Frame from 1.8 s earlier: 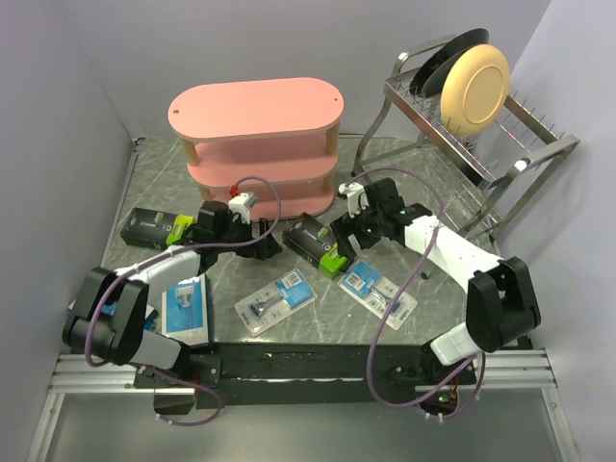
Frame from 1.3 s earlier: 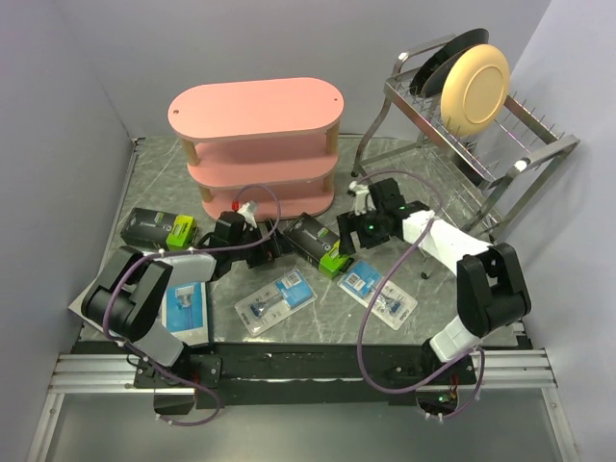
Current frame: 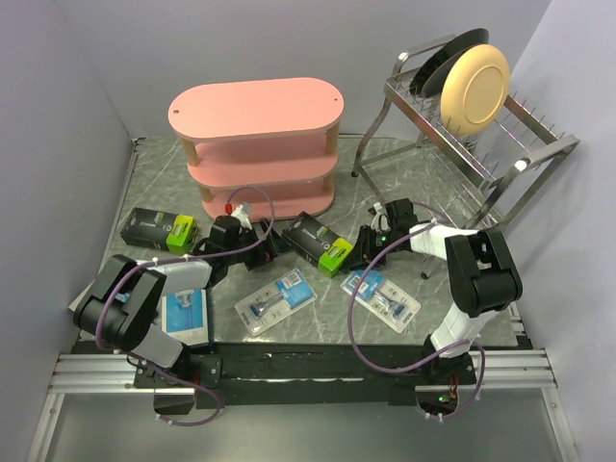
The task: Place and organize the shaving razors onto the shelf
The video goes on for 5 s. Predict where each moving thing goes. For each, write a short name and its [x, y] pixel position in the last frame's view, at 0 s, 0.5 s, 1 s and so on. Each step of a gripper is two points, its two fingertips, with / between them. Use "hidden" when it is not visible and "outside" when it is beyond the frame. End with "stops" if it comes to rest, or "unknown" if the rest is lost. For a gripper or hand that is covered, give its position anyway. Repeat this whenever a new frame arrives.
black and green razor box: [317, 244] [313, 239] [298, 243] [289, 245] [277, 248] [285, 239] [288, 233] [288, 225] [295, 214] [310, 200] [308, 194]
robot's left gripper: [273, 258]/[293, 248] [274, 261]/[291, 245] [279, 265]/[291, 241] [288, 254]/[290, 248] [267, 261]/[271, 255] [279, 251]/[283, 246] [273, 248]/[284, 230] [260, 245]/[273, 230] [257, 256]/[273, 245] [259, 246]/[276, 239] [280, 250]/[280, 250]
robot's right gripper: [344, 265]/[349, 267] [340, 258]/[340, 258] [313, 258]/[313, 258] [306, 264]/[309, 267] [307, 272]/[319, 283] [298, 262]/[309, 275] [298, 252]/[305, 262] [304, 235]/[309, 245] [311, 221]/[315, 232] [327, 210]/[331, 222] [316, 207]/[320, 220]

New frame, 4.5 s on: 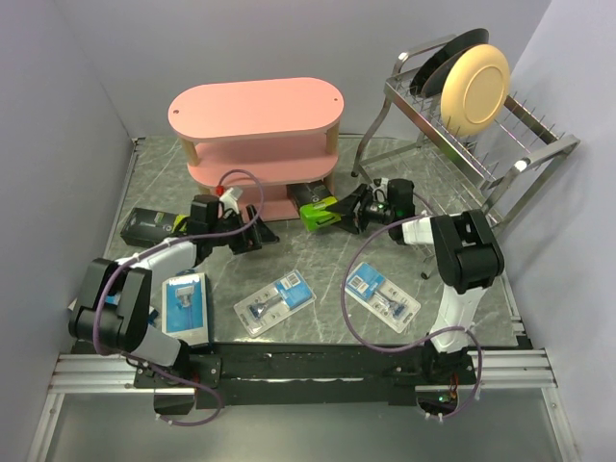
black and green razor box: [311, 199] [307, 195] [304, 202] [304, 200] [305, 193] [306, 186] stops
robot's left gripper: [262, 246]/[279, 239] [279, 249]/[279, 249] [271, 222]/[271, 222] [284, 203]/[284, 203] [288, 200]/[288, 200] [278, 219]/[278, 219] [282, 214]/[283, 214] [286, 199]/[288, 200] [286, 191]/[293, 193] [268, 201]/[280, 205] [210, 227]/[225, 225]
robot's right gripper: [326, 209]/[330, 221] [314, 208]/[318, 221] [312, 215]/[318, 232] [312, 213]/[317, 230] [312, 206]/[316, 222] [313, 198]/[319, 215] [316, 196]/[325, 218] [323, 195]/[331, 217] [329, 194]/[337, 215] [328, 199]/[340, 216] [331, 224]/[337, 227]

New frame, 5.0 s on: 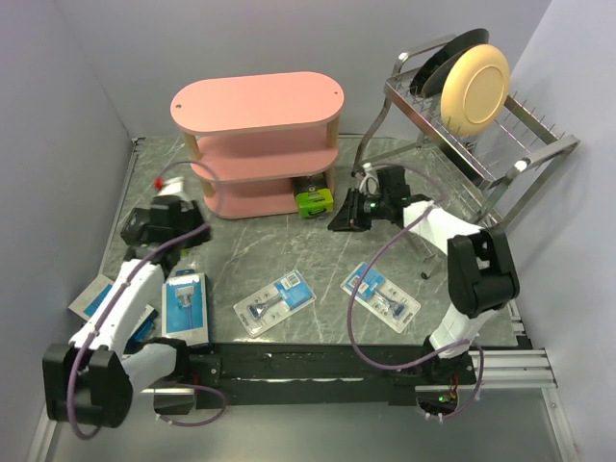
black and green razor box: [310, 186] [309, 184] [308, 181] [307, 179] [299, 174] stops
black and green razor box: [159, 229] [159, 229] [159, 229] [159, 229] [160, 228] [164, 225] [164, 225] [165, 226] [166, 226] [171, 228] [182, 233]
robot's left gripper: [198, 231]/[210, 227] [131, 258]/[152, 234] [133, 265]/[151, 238] [142, 267]/[153, 239] [140, 246]/[148, 223] [144, 233]/[145, 230] [144, 233]/[145, 230] [145, 236]/[147, 231] [150, 243]/[154, 233] [152, 249]/[158, 236] [185, 277]/[189, 249]
robot's right gripper: [328, 227]/[332, 229] [313, 225]/[315, 227] [304, 214]/[307, 218] [286, 212]/[294, 222] [236, 228]/[245, 238] [207, 229]/[216, 239] [193, 248]/[203, 258] [192, 242]/[200, 250] [196, 244]/[198, 246] [195, 243]/[195, 243] [210, 247]/[210, 247]

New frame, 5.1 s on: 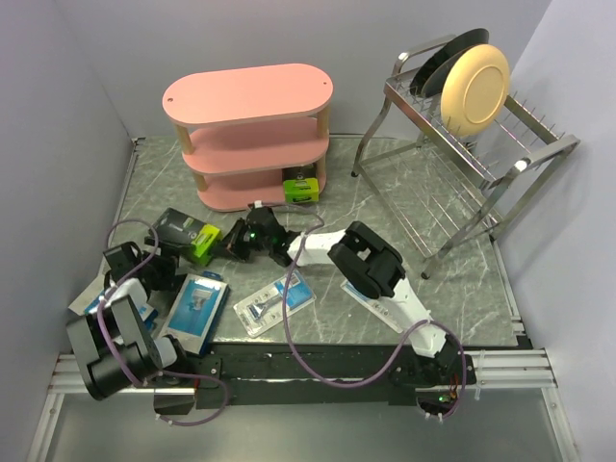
black and green razor box: [186, 235] [187, 240] [194, 236] [209, 233] [213, 231] [216, 230] [219, 230] [222, 228] [229, 215] [234, 196] [229, 193]
robot's left gripper: [189, 274]/[192, 246] [197, 264]/[199, 248] [199, 256]/[201, 244] [210, 257]/[212, 248] [212, 256]/[214, 246] [216, 257]/[217, 247] [201, 257]/[206, 240] [196, 259]/[202, 242] [198, 261]/[203, 244] [208, 247]/[213, 230] [209, 252]/[215, 235]
robot's right gripper: [210, 253]/[210, 253] [205, 265]/[209, 267] [232, 260]/[245, 273] [218, 247]/[229, 260] [223, 256]/[236, 268] [223, 251]/[233, 262] [232, 241]/[240, 250] [239, 227]/[245, 237] [247, 208]/[253, 219] [251, 193]/[257, 204] [241, 198]/[248, 211]

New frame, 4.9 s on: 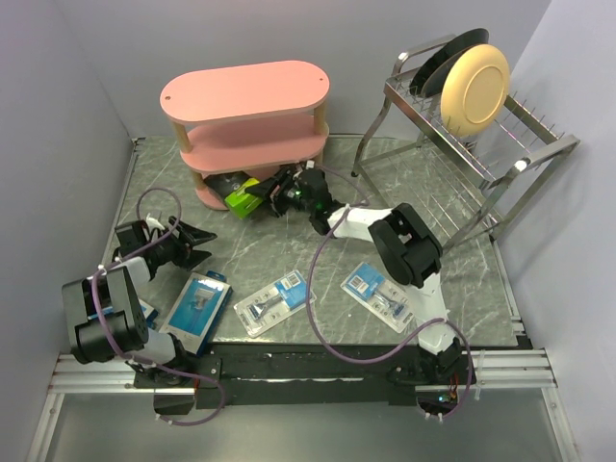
black and green razor box: [232, 190] [219, 203] [220, 204] [236, 198] [232, 194] [224, 195] [225, 196] [224, 193] [221, 186] stops
robot's left gripper: [210, 252]/[215, 235] [206, 252]/[212, 235] [200, 217]/[200, 215] [213, 205]/[214, 201] [211, 205]/[213, 199] [200, 239]/[205, 227] [204, 236]/[209, 221] [205, 236]/[210, 220] [205, 238]/[210, 221] [219, 220]/[219, 220] [227, 219]/[229, 218]
robot's right gripper: [245, 191]/[252, 203] [230, 208]/[237, 221] [233, 208]/[240, 221] [245, 206]/[252, 218] [237, 207]/[245, 220] [219, 211]/[233, 229] [234, 215]/[247, 233] [228, 209]/[235, 220] [217, 195]/[227, 208] [260, 201]/[266, 205] [283, 195]/[287, 191]

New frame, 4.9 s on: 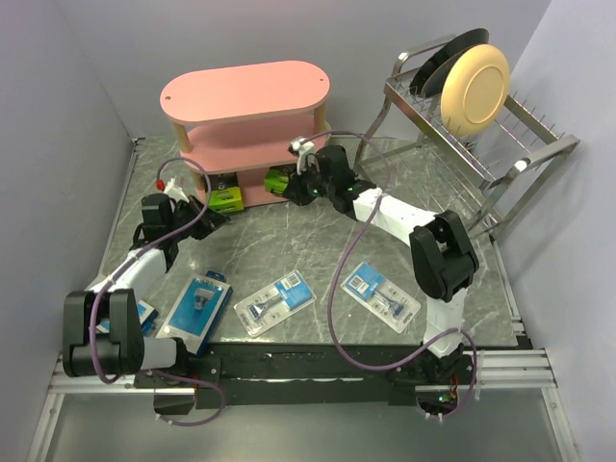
robot's left gripper: [228, 218]/[229, 218] [213, 214]/[221, 210] [212, 226]/[221, 219] [207, 228]/[216, 221] [204, 228]/[212, 219] [204, 231]/[213, 222] [206, 232]/[214, 223] [207, 229]/[215, 219] stops
robot's right gripper: [283, 194]/[286, 192] [282, 194]/[287, 185] [274, 192]/[285, 196] [278, 180]/[285, 190] [271, 205]/[275, 211] [276, 190]/[281, 198] [283, 194]/[287, 202] [283, 193]/[287, 200] [282, 194]/[286, 200] [285, 196]/[285, 196] [294, 198]/[294, 198]

